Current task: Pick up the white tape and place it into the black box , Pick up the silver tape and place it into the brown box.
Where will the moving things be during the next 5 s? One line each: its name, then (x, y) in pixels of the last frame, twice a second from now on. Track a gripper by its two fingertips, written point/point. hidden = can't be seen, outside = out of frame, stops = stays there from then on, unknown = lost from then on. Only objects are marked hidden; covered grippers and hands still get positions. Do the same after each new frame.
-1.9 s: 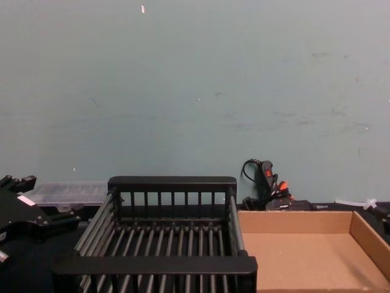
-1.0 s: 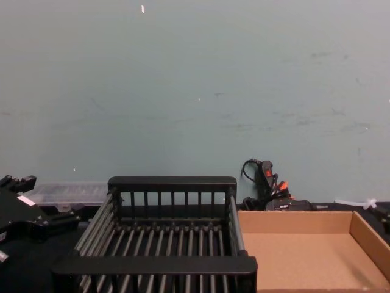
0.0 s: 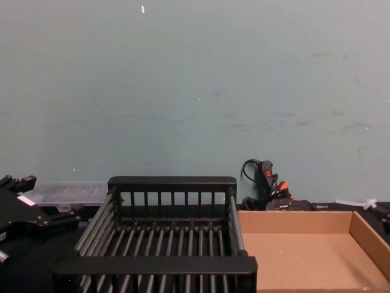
right gripper: (371, 212)/(389, 197) (371, 215)/(389, 200) (371, 218)/(389, 203) (370, 239)/(389, 220) outside outside outside outside outside outside outside

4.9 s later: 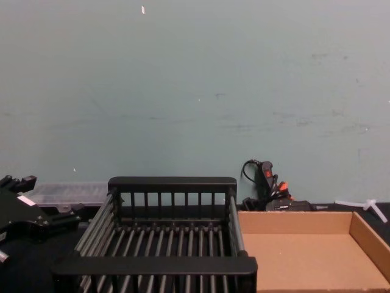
silver tape roll: hidden hidden hidden (372, 286) (357, 251) (336, 209) (321, 200) (315, 214) (308, 228) (306, 242) (307, 255)
right gripper: outside outside outside outside (363, 234)/(373, 226) (342, 195)/(352, 188) (327, 188)/(337, 182) (321, 202)/(331, 197) (314, 216)/(324, 211) (306, 223)/(326, 216) (297, 225)/(334, 213)

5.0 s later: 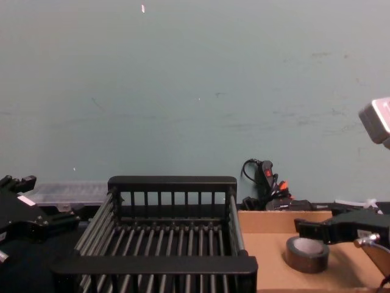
right gripper: (297, 225)/(334, 213) (299, 218)/(340, 204) (303, 216)/(347, 200) (307, 253)/(351, 228) outside outside outside outside outside outside outside

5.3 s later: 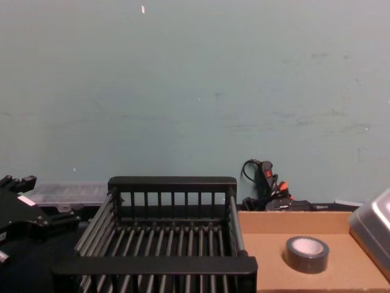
white tape roll: hidden hidden hidden hidden hidden (241, 277) (234, 237) (210, 203) (191, 189) (184, 202) (185, 230)
right gripper: outside outside outside outside outside (262, 267)/(270, 262) (248, 210)/(256, 203) (225, 181)/(233, 175) (206, 170)/(213, 165) (198, 185)/(205, 181) (194, 196)/(207, 189)

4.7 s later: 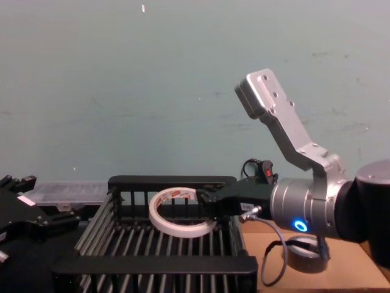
white tape roll: (183, 212) (186, 241) (187, 255) stops
right gripper: (197, 195)/(205, 191) (192, 197)/(209, 188) (186, 199)/(215, 185) (182, 199)/(220, 180) (224, 194)/(267, 175) (278, 187)/(324, 170) (328, 189)/(375, 174) (334, 204)/(382, 190) (335, 211)/(383, 198) stops

